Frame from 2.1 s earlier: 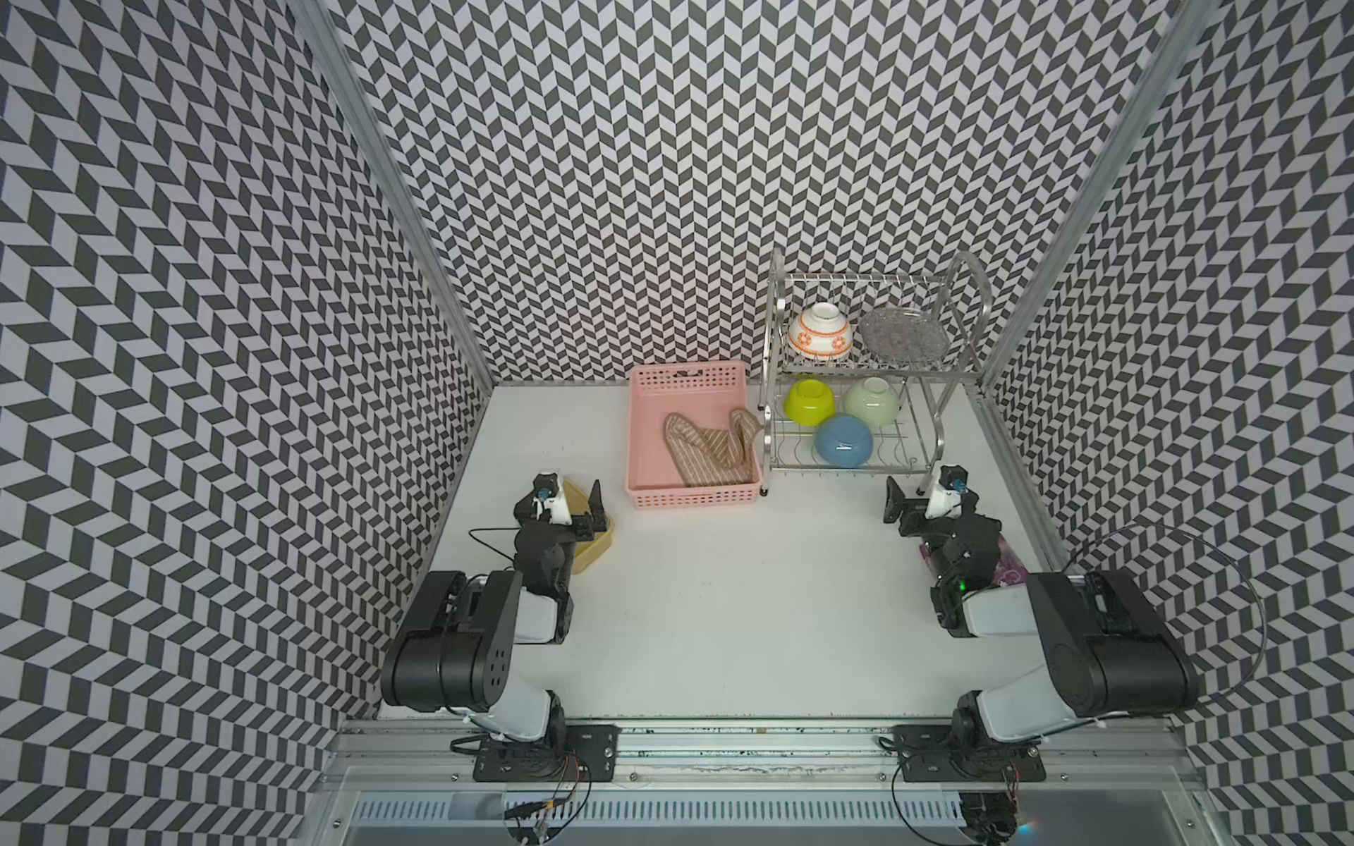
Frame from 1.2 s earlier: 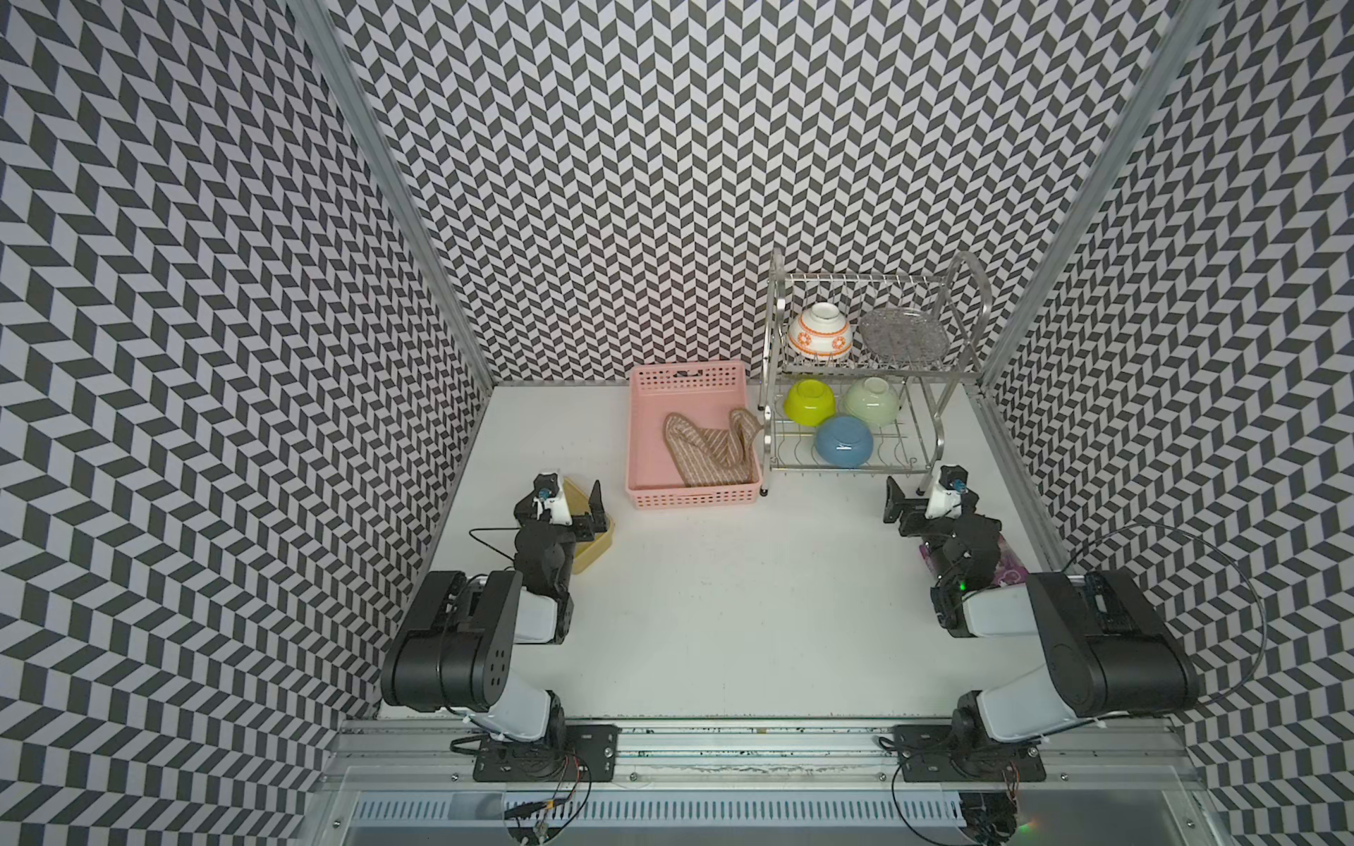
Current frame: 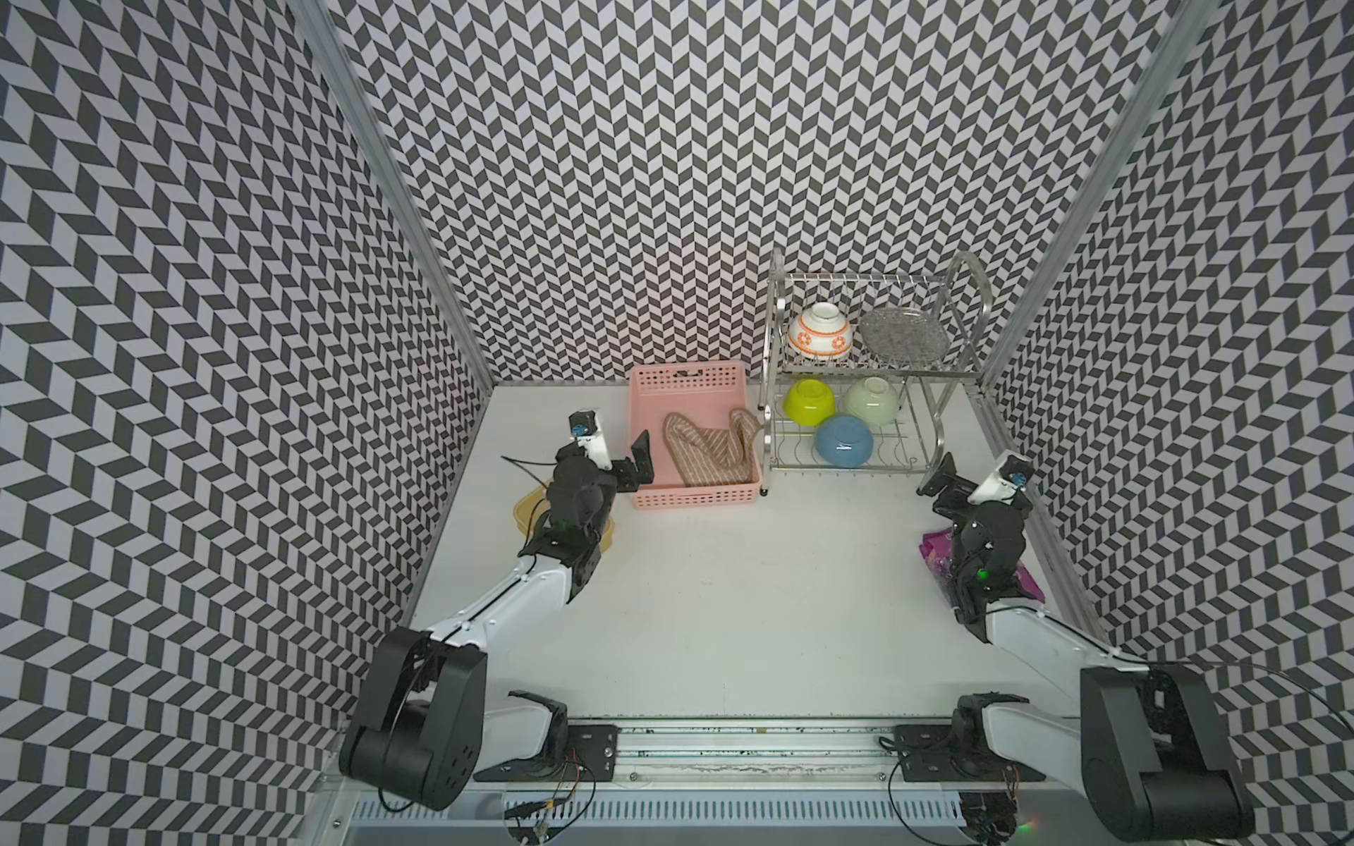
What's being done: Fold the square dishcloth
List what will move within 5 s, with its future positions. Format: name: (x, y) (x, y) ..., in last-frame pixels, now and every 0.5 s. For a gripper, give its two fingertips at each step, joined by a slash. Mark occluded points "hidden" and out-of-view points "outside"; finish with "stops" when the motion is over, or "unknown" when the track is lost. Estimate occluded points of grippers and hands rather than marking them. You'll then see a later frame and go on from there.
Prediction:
brown striped dishcloth: (711, 450) (711, 450) (711, 450) (713, 448) (711, 446) (685, 403) (724, 412) (763, 496) (765, 587) (749, 600) (745, 601)
robot's left gripper: (590, 436)/(644, 433) (659, 418)/(707, 418) (670, 437)/(714, 440) (681, 440)/(697, 440) (685, 433)/(687, 433) (676, 363)/(678, 363) (729, 373)/(732, 374) (791, 489)/(793, 490) (757, 565)/(761, 565) (689, 569)/(717, 564) (664, 588)/(684, 583)
robot's right gripper: (948, 455)/(1003, 479) (954, 462)/(1008, 490) (953, 464)/(1006, 492) (951, 464)/(1005, 491) (950, 465)/(1004, 492) (937, 453)/(991, 475) (927, 451)/(979, 471) (919, 455)/(969, 474) (867, 494)/(916, 504) (800, 553)/(843, 546) (756, 618)/(782, 598)

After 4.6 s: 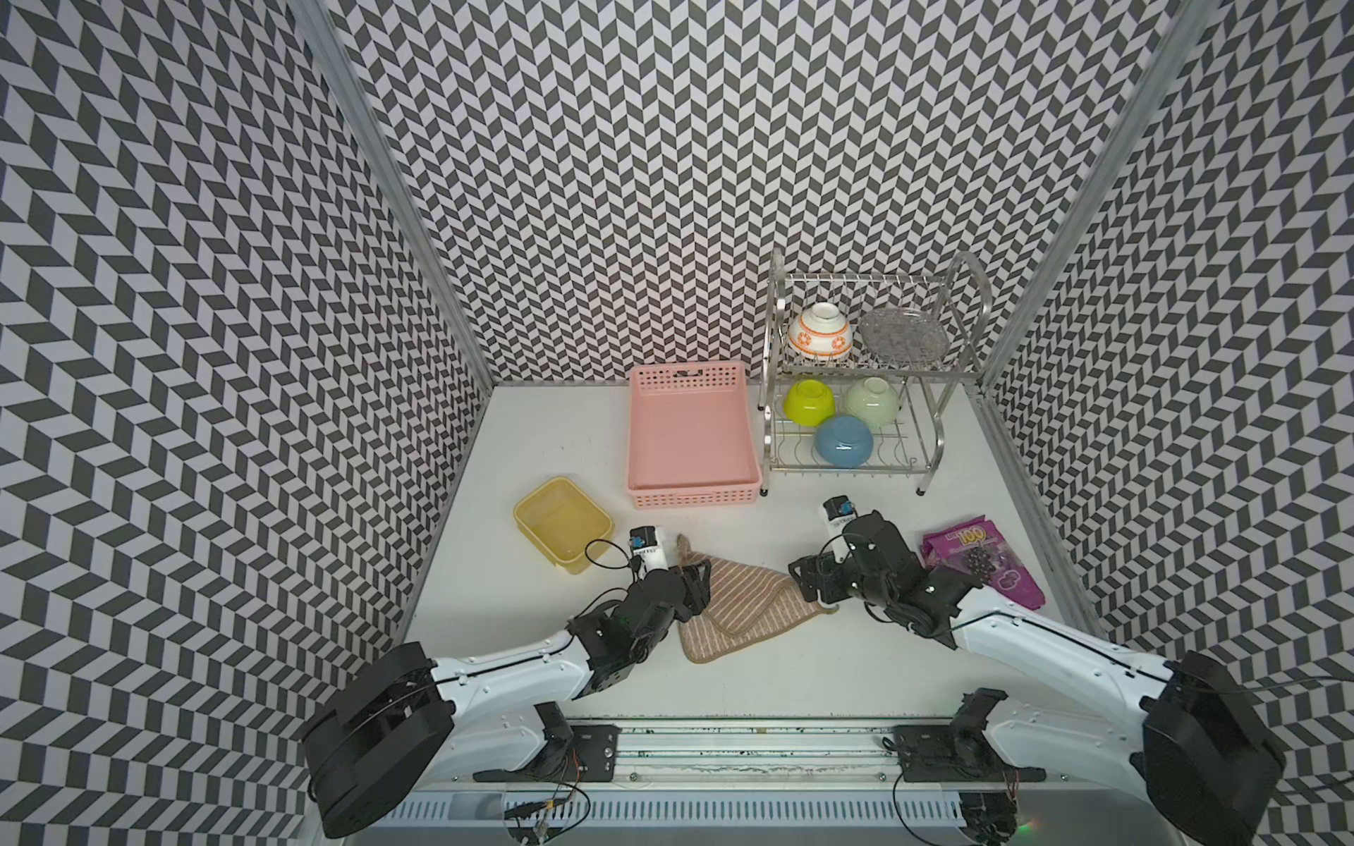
brown striped dishcloth: (745, 601) (745, 601) (745, 601) (745, 600) (745, 597) (745, 594) (745, 584) (746, 577) (747, 575) (752, 576) (759, 577)
robot's left gripper: (678, 569)/(707, 563) (668, 599)/(687, 594) (673, 633)/(687, 629) (682, 636)/(693, 633) (683, 636)/(689, 634) (685, 633)/(687, 632) (688, 629)/(690, 628) (684, 625)/(696, 624) (675, 588)/(693, 585) (681, 564)/(696, 562) (697, 554)/(713, 553)
robot's right gripper: (790, 568)/(831, 556) (748, 629)/(772, 608) (724, 646)/(744, 625) (713, 635)/(731, 617) (725, 625)/(734, 618) (737, 596)/(739, 595) (764, 514)/(766, 513) (772, 527)/(797, 521) (804, 583)/(824, 579) (813, 594)/(828, 593) (822, 609)/(836, 610)

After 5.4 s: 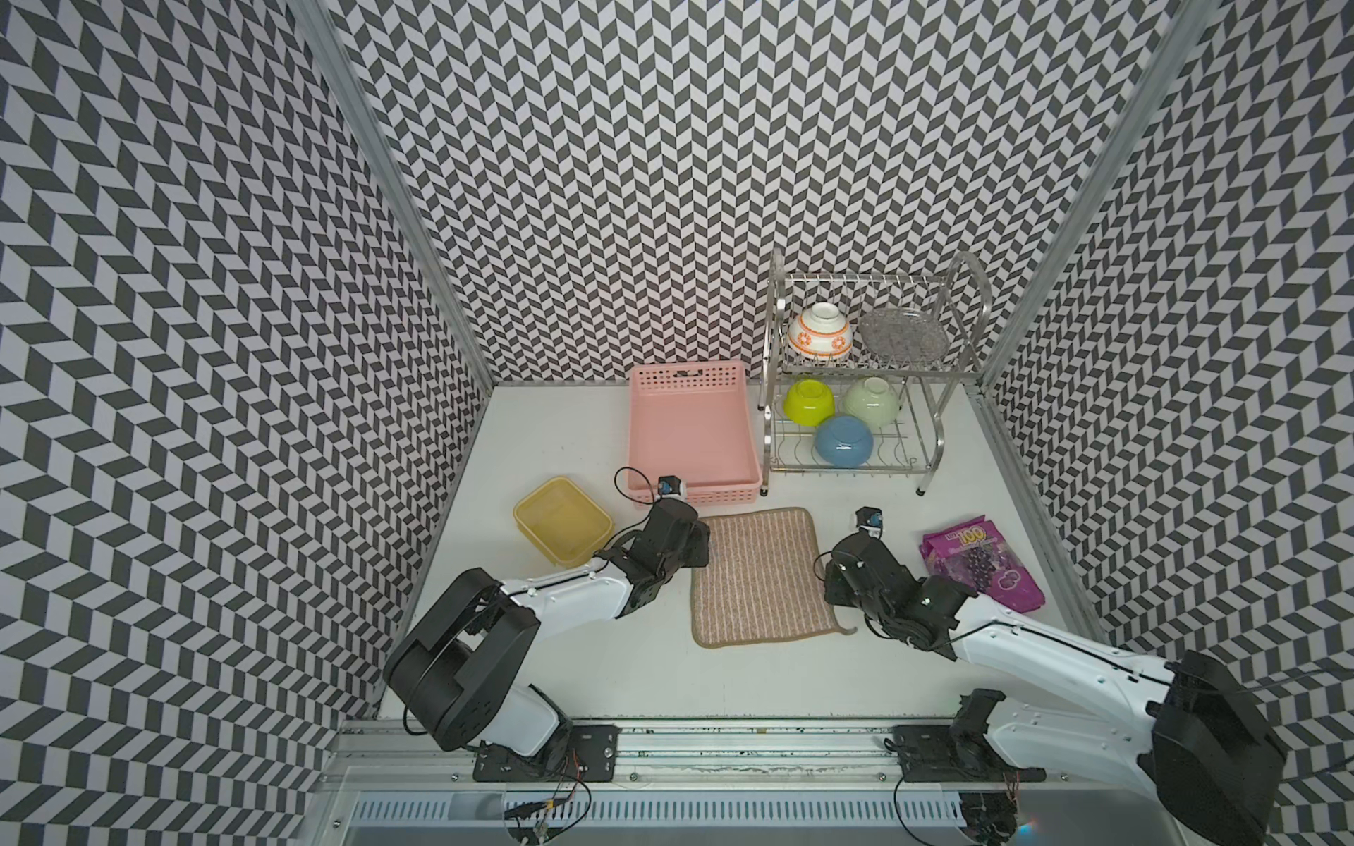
robot's right gripper: (828, 567)/(845, 570) (822, 514)/(839, 515) (813, 512)/(831, 512) (810, 511)/(827, 511) (803, 503)/(820, 503) (801, 506)/(818, 507) (801, 506)/(818, 506) (804, 499)/(821, 500) (799, 509)/(816, 509) (772, 523)/(787, 521) (791, 520)/(794, 520)

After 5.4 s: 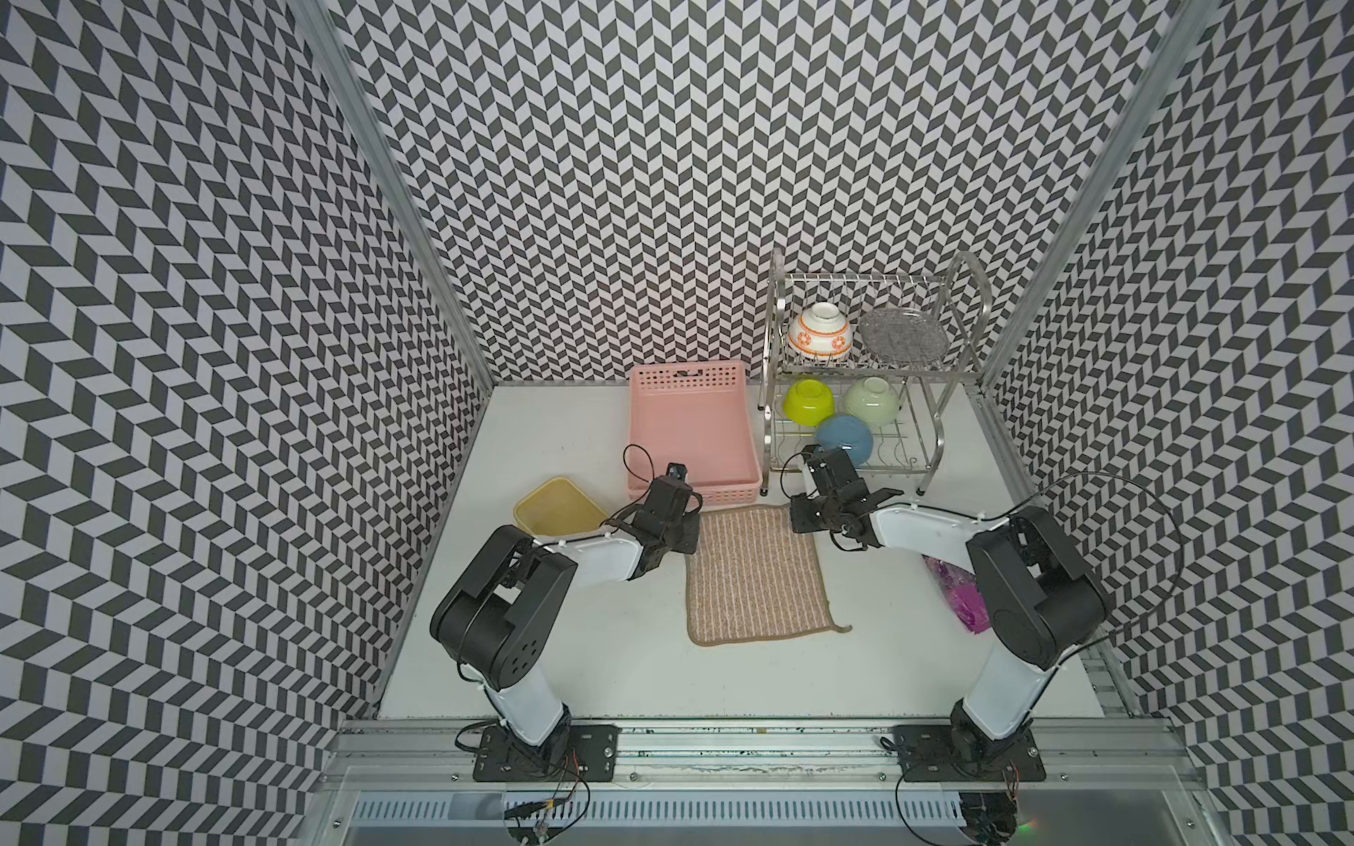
robot's left gripper: (681, 521)/(683, 521) (680, 509)/(682, 510) (682, 501)/(684, 501) (679, 535)/(681, 536) (686, 579)/(688, 579) (675, 591)/(696, 596) (668, 595)/(692, 594) (673, 620)/(691, 617) (677, 622)/(692, 619) (684, 622)/(689, 621) (688, 614)/(691, 614)
robot's right gripper: (796, 509)/(799, 508) (803, 505)/(806, 505) (796, 495)/(799, 495) (798, 529)/(801, 528) (803, 567)/(806, 566) (804, 573)/(819, 572) (810, 570)/(830, 571) (810, 611)/(827, 614) (806, 623)/(822, 627) stops

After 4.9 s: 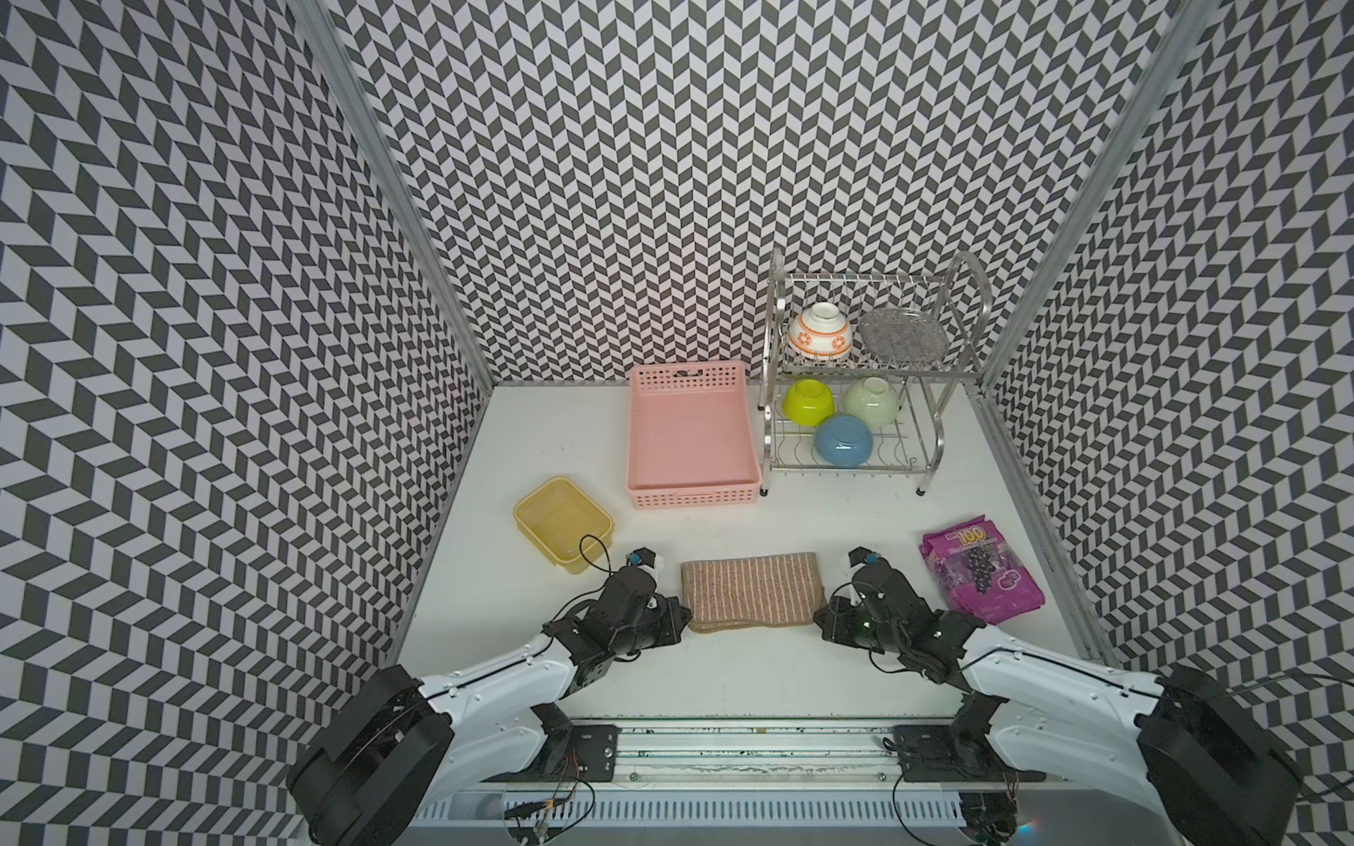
robot's left gripper: (687, 617)/(690, 616) (689, 612)/(691, 611) (692, 614)/(694, 614) (692, 619)/(697, 618) (684, 619)/(697, 618) (680, 589)/(696, 588) (707, 557)/(719, 557) (706, 570)/(715, 570) (700, 571)/(707, 571) (690, 547)/(709, 548) (673, 553)/(695, 550)
robot's right gripper: (814, 618)/(815, 618) (819, 599)/(821, 599) (823, 597)/(824, 597) (822, 597)/(823, 597) (823, 595)/(825, 595) (821, 580)/(836, 582) (799, 539)/(810, 539) (785, 542)/(793, 542) (798, 542)/(804, 542) (800, 532)/(808, 532) (816, 529)/(836, 530)

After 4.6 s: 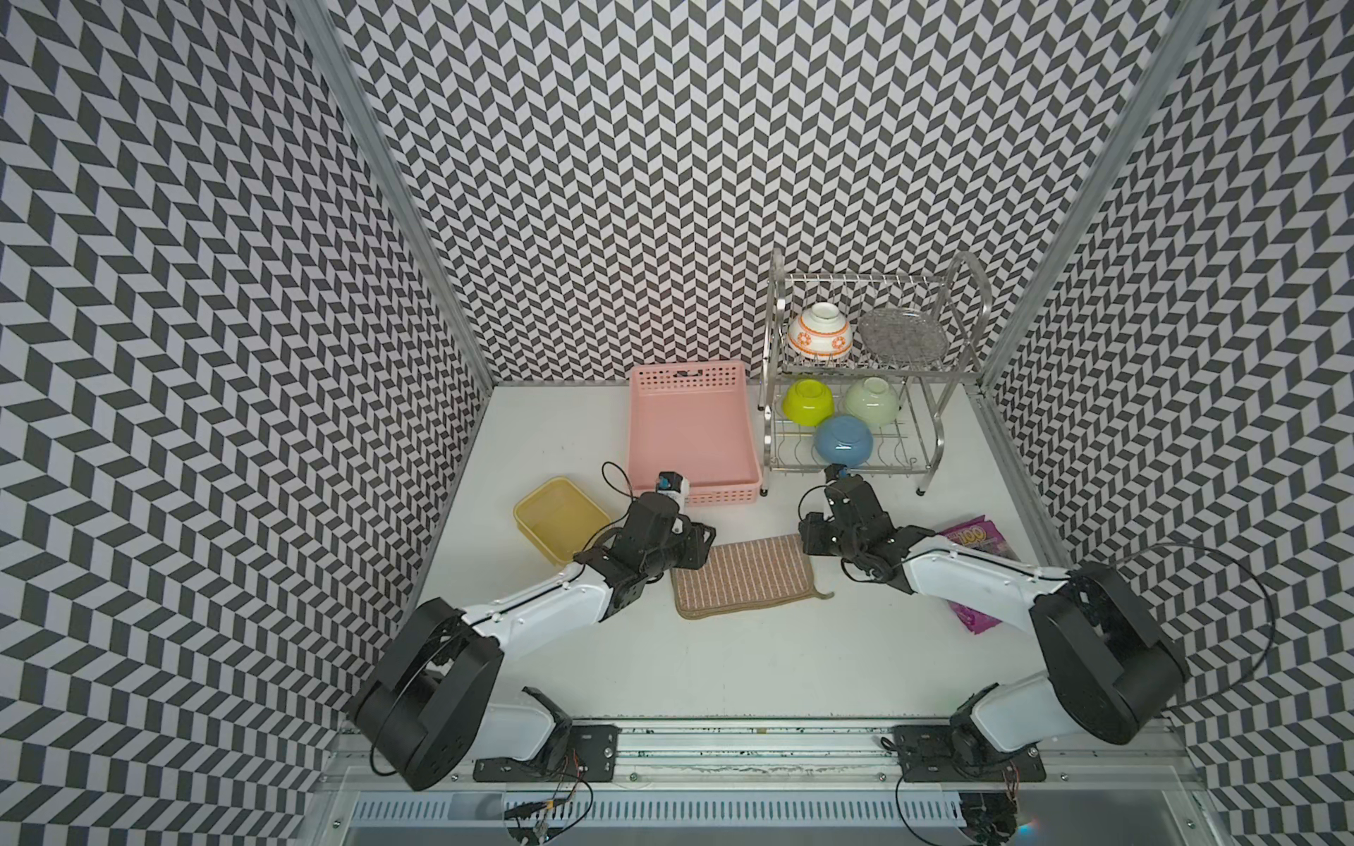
brown striped dishcloth: (745, 575) (745, 575) (745, 575) (745, 575) (736, 568) (733, 559) (744, 556) (751, 556) (758, 555) stops
robot's left gripper: (692, 532)/(714, 533) (668, 570)/(689, 567) (662, 599)/(680, 595) (678, 594)/(685, 593) (653, 585)/(655, 585) (662, 563)/(664, 563) (681, 553)/(684, 553) (713, 543)/(716, 543) (763, 539)/(765, 540) (782, 548)/(784, 548) (784, 553)/(793, 554)
robot's right gripper: (800, 525)/(810, 526) (822, 528)/(844, 530) (835, 531)/(859, 535) (836, 536)/(860, 539) (810, 545)/(831, 546) (789, 563)/(803, 563) stops

